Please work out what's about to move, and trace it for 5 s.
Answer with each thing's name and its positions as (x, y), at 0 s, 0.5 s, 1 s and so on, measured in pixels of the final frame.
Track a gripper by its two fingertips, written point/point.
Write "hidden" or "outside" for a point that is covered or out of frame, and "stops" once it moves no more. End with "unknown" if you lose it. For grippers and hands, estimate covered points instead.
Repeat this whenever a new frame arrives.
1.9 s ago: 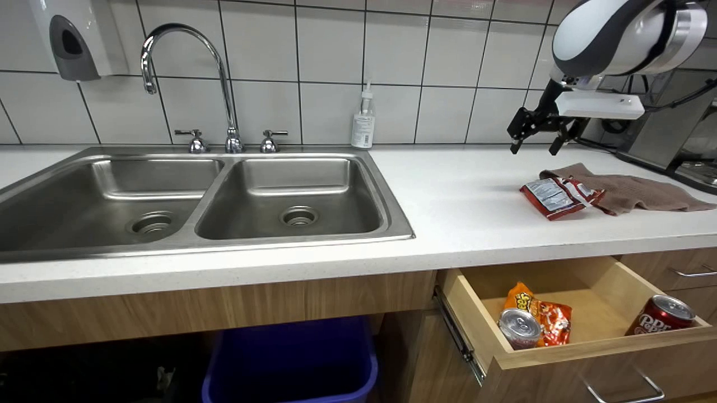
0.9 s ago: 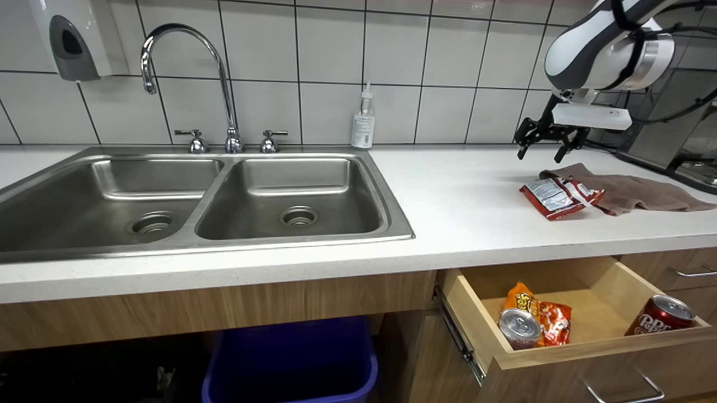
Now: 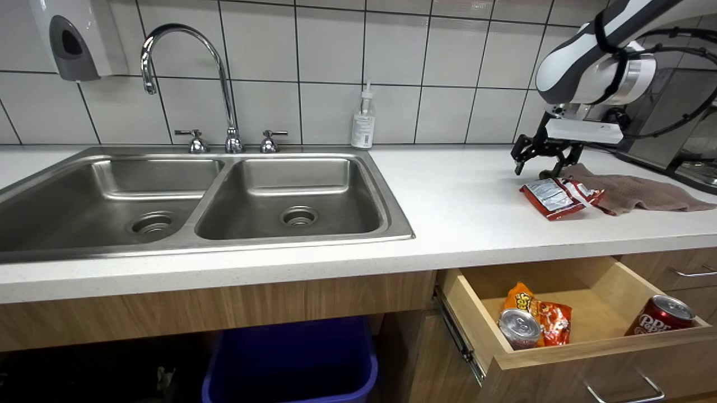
red chip bag: (560, 197) (560, 197) (560, 197) (560, 199) (558, 202) (557, 208) (566, 225) (574, 242) (584, 283) (589, 313) (589, 313)
gripper: (553, 177)/(520, 175) (554, 181)/(520, 179) (553, 186)/(519, 185) (553, 193)/(519, 191) (555, 197)/(520, 195) (559, 205)/(523, 204) (569, 216)/(531, 214) (580, 224)/(539, 223) (593, 234)/(550, 232) (604, 239)/(558, 236) (611, 248)/(563, 246)

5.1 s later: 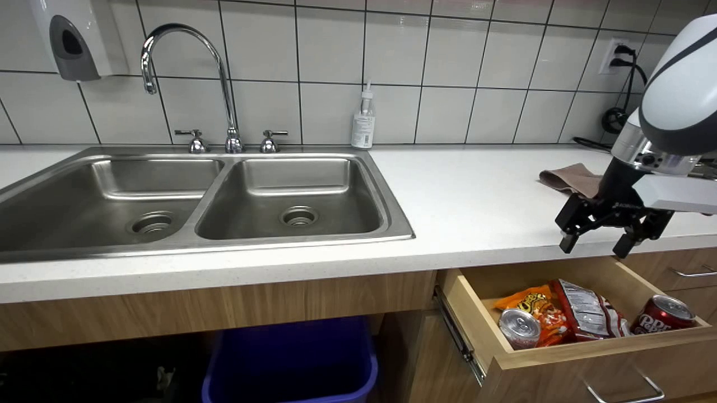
gripper: (615, 254)/(567, 251) (635, 277)/(584, 276) (642, 296)/(587, 296) (629, 301)/(573, 300) (643, 329)/(584, 328) (669, 348)/(608, 351) (705, 365)/(641, 371) outside/(660, 384) outside/(659, 398) (694, 379)/(639, 390) (671, 362)/(620, 372)

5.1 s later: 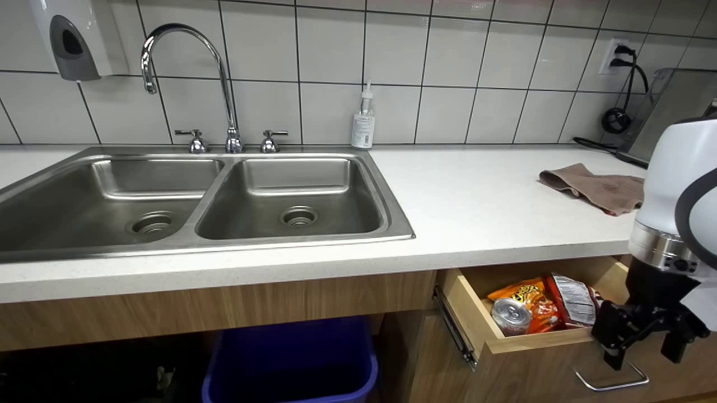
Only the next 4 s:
red chip bag: (578, 303) (570, 295) (560, 287) (550, 278) (541, 271) (537, 268) stops
wooden drawer with metal handle: (575, 322) (564, 313) (555, 304) (546, 294) (538, 287) (534, 283) stops
orange Cheetos bag: (527, 307) (519, 298) (511, 290) (502, 281) (496, 274) hidden hidden hidden hidden
silver soda can: (510, 320) (502, 310) (494, 298) (485, 287) (478, 278) (475, 274) stops
gripper: (665, 357)/(614, 367) (649, 342)/(601, 351) (637, 330)/(590, 340) (616, 312)/(572, 321) (598, 296)/(557, 305) (588, 288)/(548, 297) (579, 284)/(540, 294) (572, 251)/(534, 264) (567, 214)/(528, 228)

